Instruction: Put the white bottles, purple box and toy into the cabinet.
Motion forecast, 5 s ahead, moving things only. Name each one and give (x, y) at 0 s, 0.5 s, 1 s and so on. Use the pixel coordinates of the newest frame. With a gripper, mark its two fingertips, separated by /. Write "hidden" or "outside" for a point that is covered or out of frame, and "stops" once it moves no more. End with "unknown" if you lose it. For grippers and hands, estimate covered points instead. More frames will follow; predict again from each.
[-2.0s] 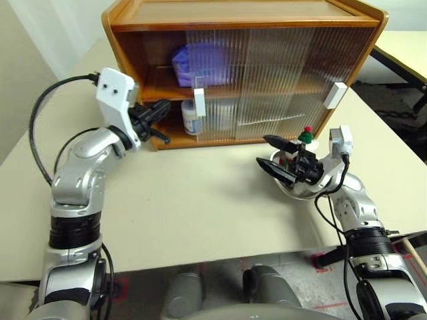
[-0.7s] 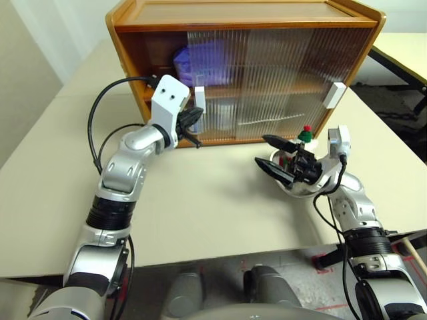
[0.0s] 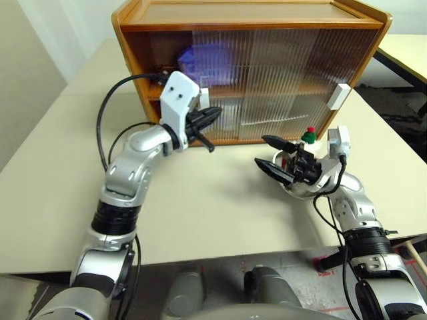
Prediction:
ribbed glass sliding door: (249, 87) (244, 87) (240, 87) (234, 87) (213, 88) (189, 89) (192, 89) (199, 88) stops
ribbed glass sliding door: (297, 85) (293, 85) (289, 84) (288, 84) (288, 84) (289, 84) (292, 85) (299, 85) stops
left gripper: (221, 108)/(222, 111) (228, 103)/(229, 106) (218, 98)/(220, 101) (206, 102)/(207, 105) (185, 103)/(186, 106) (160, 110)/(161, 113) (163, 109)/(164, 111) (181, 125)/(197, 138) (185, 143)/(202, 171) (194, 153)/(209, 181) (197, 154)/(211, 183)
right gripper: (262, 137)/(254, 159) (262, 135)/(254, 157) (262, 133)/(254, 156) (261, 133)/(254, 156) (260, 133)/(253, 156) (258, 134)/(252, 157) (263, 133)/(256, 156) (292, 121)/(288, 133) (342, 92)/(341, 95) (358, 89)/(356, 92) (358, 92)/(357, 95)

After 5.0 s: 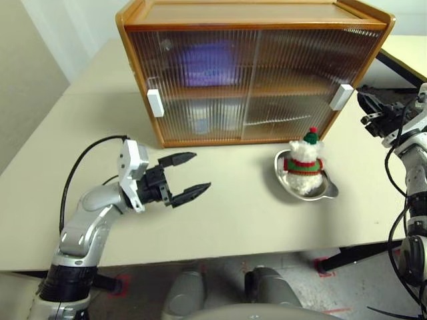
ribbed glass sliding door: (199, 88) (198, 88) (195, 89) (193, 89) (184, 90) (187, 89) (187, 89) (191, 89) (201, 87) stops
ribbed glass sliding door: (300, 85) (298, 85) (286, 85) (275, 84) (255, 84) (234, 86) (212, 87) (208, 87) (216, 86) stops
white plush toy with green sweater: (304, 167) (304, 167) (300, 165) (299, 164) (291, 161) (294, 162) (294, 162) (299, 165) (308, 168) stops
steel bowl with handles: (304, 175) (304, 175) (301, 173) (300, 173) (292, 170) (295, 171) (295, 171) (300, 173) (308, 176) stops
right gripper: (358, 92)/(357, 95) (349, 97)/(348, 99) (334, 95)/(332, 97) (324, 93)/(322, 96) (304, 91)/(302, 94) (280, 94)/(279, 96) (260, 96)/(259, 99) (269, 102)/(265, 107) (325, 122)/(313, 136) (321, 152)/(311, 159) (313, 158)/(305, 163)

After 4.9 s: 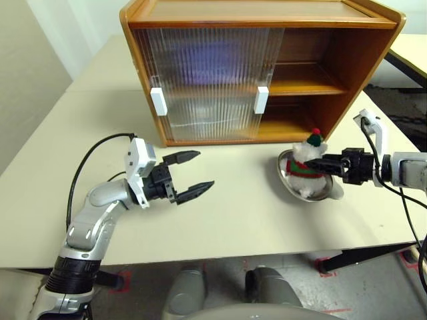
ribbed glass sliding door: (202, 87) (202, 87) (206, 86) (206, 86) (203, 87) (207, 86) (207, 86) (211, 87) stops
ribbed glass sliding door: (216, 86) (218, 86) (221, 86) (221, 86) (217, 86) (222, 85) (222, 85) (225, 86) stops
white plush toy with green sweater: (307, 167) (306, 165) (321, 99) (327, 61) (319, 64) (317, 63) (313, 65) (316, 68) stops
right gripper: (312, 159)/(304, 163) (316, 156)/(312, 159) (334, 92)/(330, 95) (338, 56)/(334, 59) (328, 59)/(324, 61) (336, 47)/(310, 53) (359, 54)/(335, 65) (364, 114)/(352, 119) (357, 162)/(351, 164) (339, 176)/(345, 185) (331, 180)/(334, 184)

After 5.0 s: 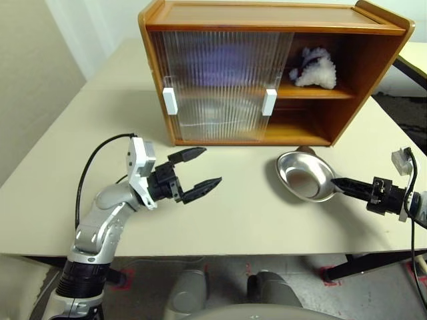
steel bowl with handles: (307, 176) (302, 175) (303, 142) (295, 129) (296, 118) stops
left gripper: (207, 149)/(222, 178) (205, 141)/(222, 169) (204, 136)/(222, 164) (205, 133)/(223, 159) (207, 125)/(226, 152) stops
right gripper: (331, 180)/(334, 184) (330, 177)/(332, 180) (329, 149)/(330, 152) (316, 136)/(316, 139) (314, 125)/(314, 128) (311, 119)/(309, 124) (309, 122)/(304, 129) (306, 136)/(305, 139) (284, 121)/(283, 124) (262, 106)/(261, 109) (258, 99)/(257, 102)

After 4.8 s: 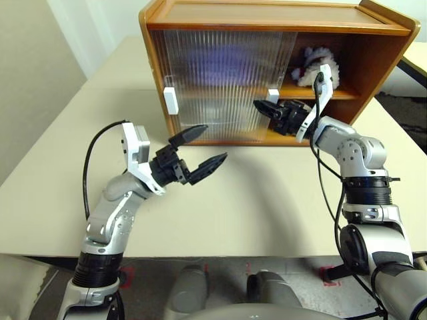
ribbed glass sliding door: (228, 87) (236, 87) (245, 87) (258, 87) (271, 87) (284, 87) (295, 87) (300, 86) (306, 86) (314, 87) (316, 87)
left gripper: (208, 126)/(228, 153) (207, 127)/(226, 154) (205, 127)/(224, 154) (204, 128)/(223, 155) (205, 128)/(224, 155) (206, 129)/(225, 155) (206, 129)/(225, 156) (205, 130)/(224, 157) (204, 132)/(222, 158) (142, 137)/(166, 145) (102, 139)/(131, 138)
right gripper: (254, 100)/(253, 103) (264, 98)/(263, 100) (274, 95)/(273, 98) (288, 93)/(287, 95) (302, 92)/(300, 94) (315, 90)/(313, 93) (322, 87)/(320, 90) (317, 83)/(314, 86) (311, 78)/(309, 81) (332, 124)/(325, 125) (373, 139)/(357, 138)

